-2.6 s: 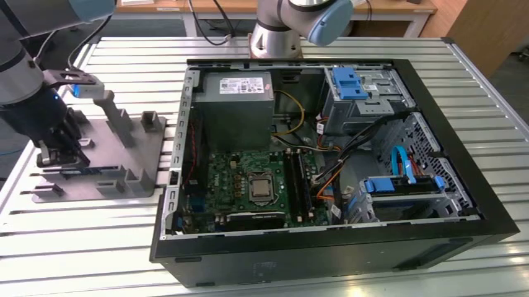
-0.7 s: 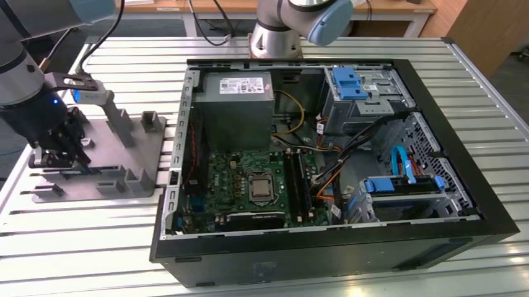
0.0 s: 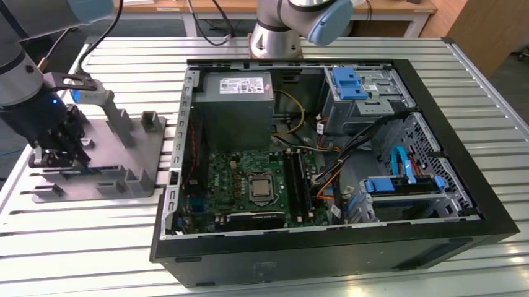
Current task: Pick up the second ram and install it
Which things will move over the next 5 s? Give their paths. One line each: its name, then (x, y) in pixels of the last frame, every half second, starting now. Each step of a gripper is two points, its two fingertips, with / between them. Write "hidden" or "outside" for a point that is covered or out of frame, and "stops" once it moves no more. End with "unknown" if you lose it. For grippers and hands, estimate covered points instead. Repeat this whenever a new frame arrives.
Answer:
gripper: (89, 166)/(86, 172) (86, 167)/(83, 173) (87, 170)/(85, 176) (88, 171)/(85, 177) (89, 173)/(87, 179) stops

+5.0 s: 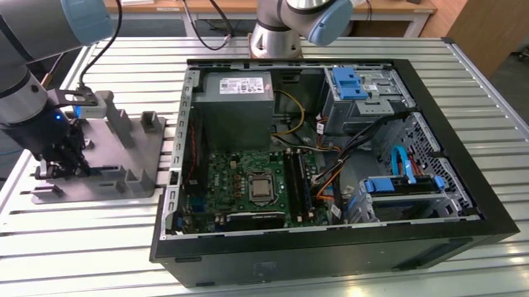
RAM stick: (82, 172) (81, 171) (80, 170) (78, 167) (76, 165) (74, 162) (72, 160) (70, 158) (69, 155) (67, 153) (64, 150)
gripper: (89, 177)/(89, 178) (89, 177)/(89, 178) (87, 174)/(87, 176) (85, 172)/(85, 174) (83, 170)/(83, 172) (81, 168)/(80, 170) (79, 166)/(78, 168) (77, 164)/(76, 166) (75, 162)/(74, 163) (73, 159)/(72, 161) (71, 157)/(70, 159)

